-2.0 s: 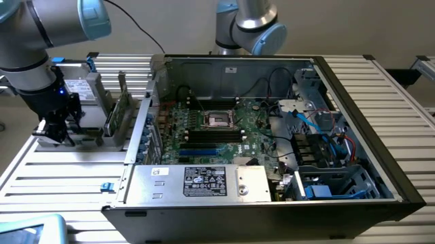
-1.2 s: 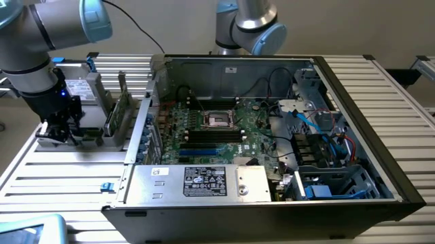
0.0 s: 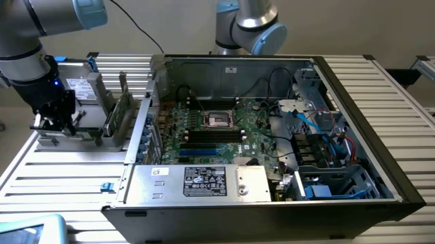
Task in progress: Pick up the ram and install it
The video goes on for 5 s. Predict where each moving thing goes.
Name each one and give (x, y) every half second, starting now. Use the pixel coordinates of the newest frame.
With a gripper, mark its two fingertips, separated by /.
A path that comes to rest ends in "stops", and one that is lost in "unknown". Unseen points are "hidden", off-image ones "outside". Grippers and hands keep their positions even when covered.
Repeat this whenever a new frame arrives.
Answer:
green RAM stick: (61, 134) (56, 128) (51, 122) (50, 117) (49, 112) (48, 107) (52, 102) (57, 97) (62, 91) (68, 85) (74, 80)
gripper: (71, 133)/(70, 134) (66, 127)/(66, 128) (63, 122)/(63, 124) (59, 116)/(58, 118) (57, 110)/(56, 111) (57, 104)/(57, 106) (60, 99)/(59, 100) (68, 95)/(67, 96) (73, 89)/(73, 90) (78, 83)/(78, 84) (86, 78)/(85, 79)

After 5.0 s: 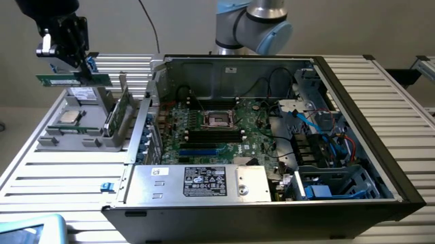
green RAM stick: (74, 80) (84, 77) (95, 74) (107, 73) (119, 73) (131, 73) (143, 73) (155, 73) (168, 75) (180, 75) (190, 75)
gripper: (86, 78)/(85, 79) (95, 74)/(95, 75) (106, 71)/(106, 72) (118, 70)/(118, 71) (131, 70)/(130, 71) (143, 70)/(143, 71) (155, 70)/(155, 71) (167, 71)/(167, 72) (179, 72)/(179, 73) (192, 72)/(192, 74) (203, 73)/(203, 74)

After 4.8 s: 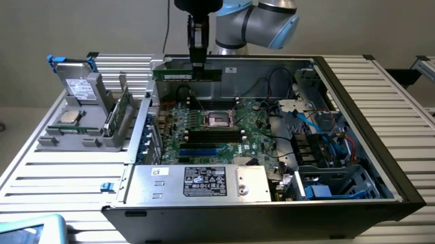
green RAM stick: (187, 75) (193, 76) (200, 76) (206, 77) (213, 77) (215, 77) (215, 77) (215, 77) (216, 78) stops
gripper: (198, 73)/(198, 74) (209, 73)/(209, 74) (219, 73)/(219, 74) (225, 72)/(225, 73) (225, 73)/(225, 74) (225, 75)/(225, 76) (225, 75)/(225, 76) (225, 75)/(225, 76) (225, 75)/(225, 76) (225, 76)/(225, 77) (225, 79)/(226, 80)

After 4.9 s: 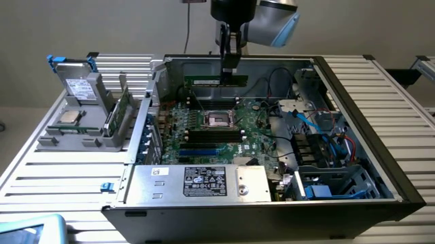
green RAM stick: (216, 81) (216, 83) (216, 86) (215, 89) (215, 92) (215, 95) (215, 98) (215, 101) (215, 104) (215, 107) (215, 110)
gripper: (225, 78)/(226, 79) (225, 82)/(225, 83) (225, 85)/(225, 86) (225, 86)/(225, 87) (225, 88)/(226, 89) (225, 91)/(225, 92) (225, 95)/(225, 96) (225, 98)/(225, 99) (225, 101)/(225, 102) (225, 104)/(225, 105) (225, 108)/(225, 109)

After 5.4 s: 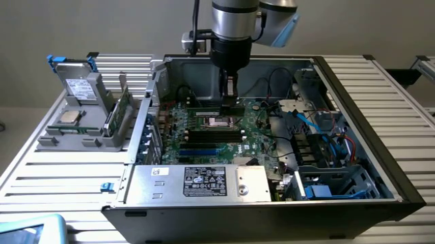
green RAM stick: (215, 113) (216, 116) (216, 119) (216, 122) (215, 124) (215, 126) (215, 128) stops
gripper: (225, 110)/(225, 111) (224, 113)/(224, 114) (224, 117)/(224, 118) (224, 120)/(224, 121) (224, 123)/(224, 124) (224, 125)/(224, 126) (224, 126)/(224, 127) (224, 127)/(224, 128) stops

